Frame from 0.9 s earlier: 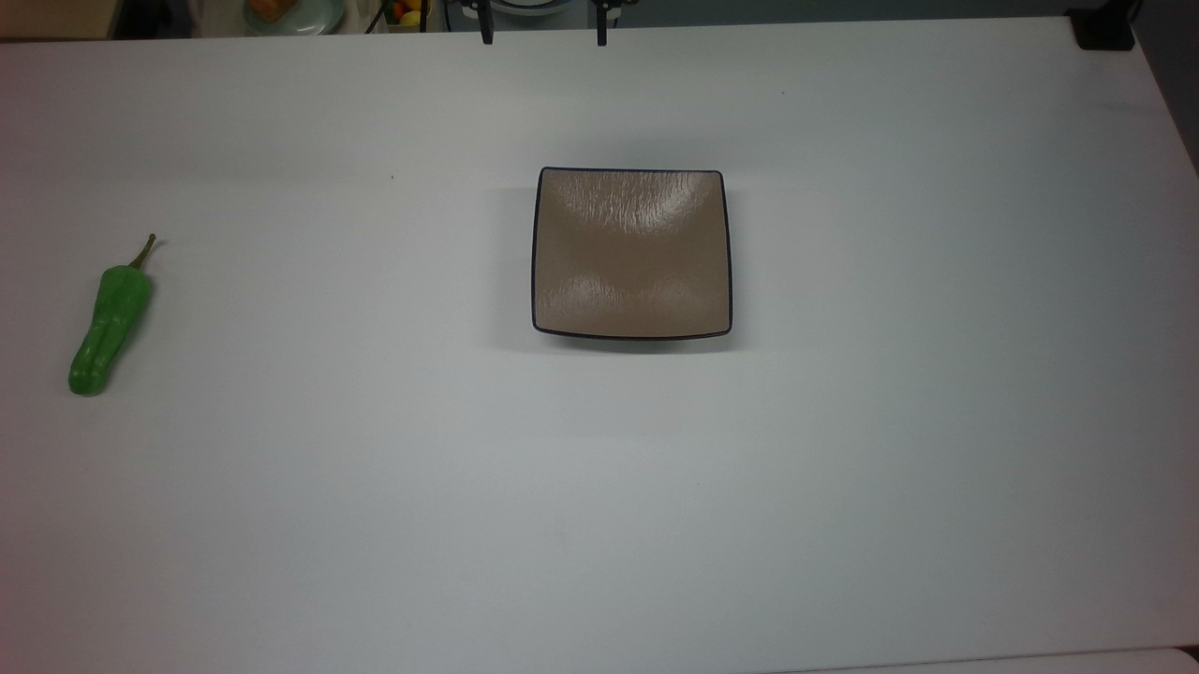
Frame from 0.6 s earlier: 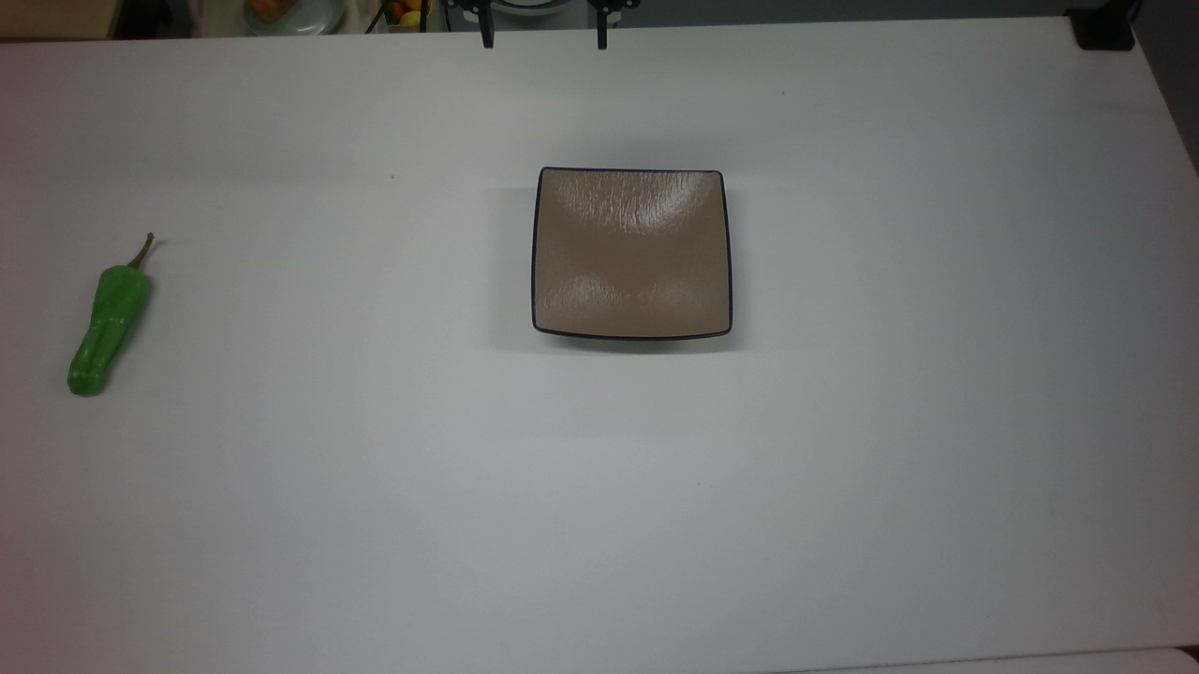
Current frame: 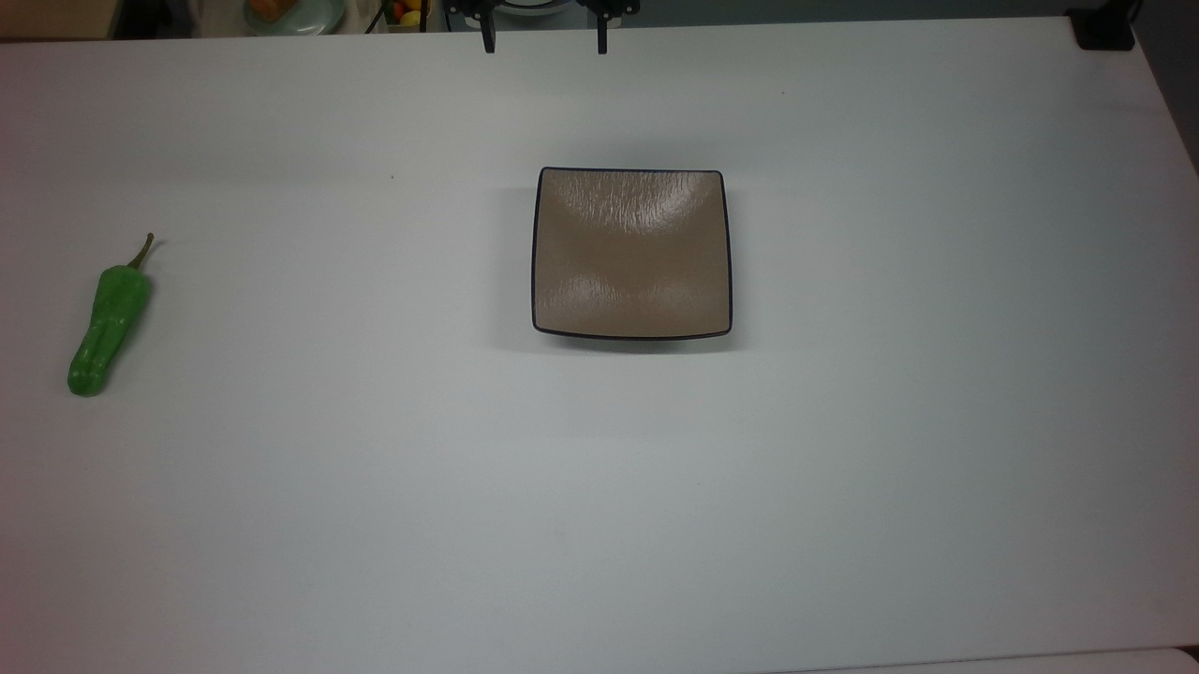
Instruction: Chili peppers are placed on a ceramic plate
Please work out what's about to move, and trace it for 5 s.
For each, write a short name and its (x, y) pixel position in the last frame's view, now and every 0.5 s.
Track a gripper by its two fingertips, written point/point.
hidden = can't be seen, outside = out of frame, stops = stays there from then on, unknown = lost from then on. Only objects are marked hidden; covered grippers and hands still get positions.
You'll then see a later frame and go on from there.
green chili pepper: (111, 324) (111, 324) (111, 324) (111, 324) (111, 324) (111, 324) (111, 324) (107, 324) (100, 320) (157, 263) (277, 164)
gripper: (497, 56)/(597, 58) (461, 58)/(561, 63) (310, 81)/(412, 79) (175, 129)/(274, 131) (88, 203)/(182, 211) (57, 256)/(146, 270) (80, 285)/(162, 298) (81, 294)/(152, 307) (98, 300)/(135, 307) (128, 260)/(168, 264) (262, 146)/(307, 142)

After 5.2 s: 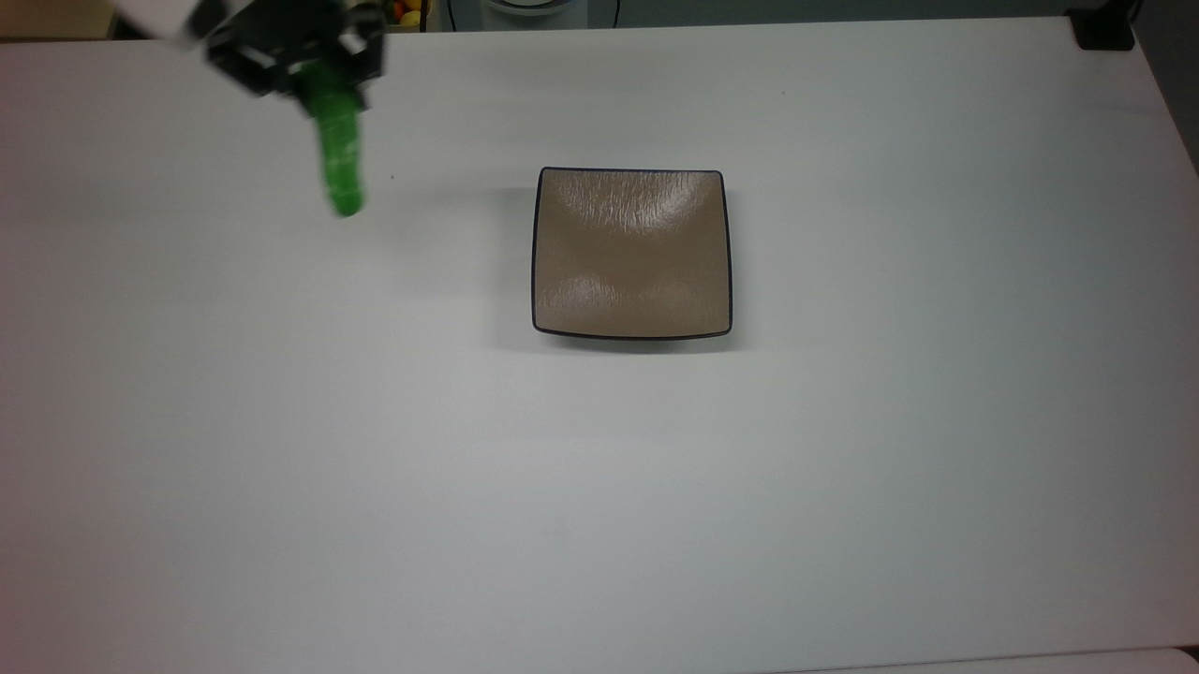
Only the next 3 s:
green chili pepper: (333, 124) (514, 115) (604, 206) (627, 258) stops
gripper: (319, 116)/(365, 110) (498, 97)/(543, 96) (588, 191)/(627, 201) (614, 242)/(648, 254) (620, 243)/(662, 258) (609, 228)/(687, 254) (565, 106)/(656, 135)

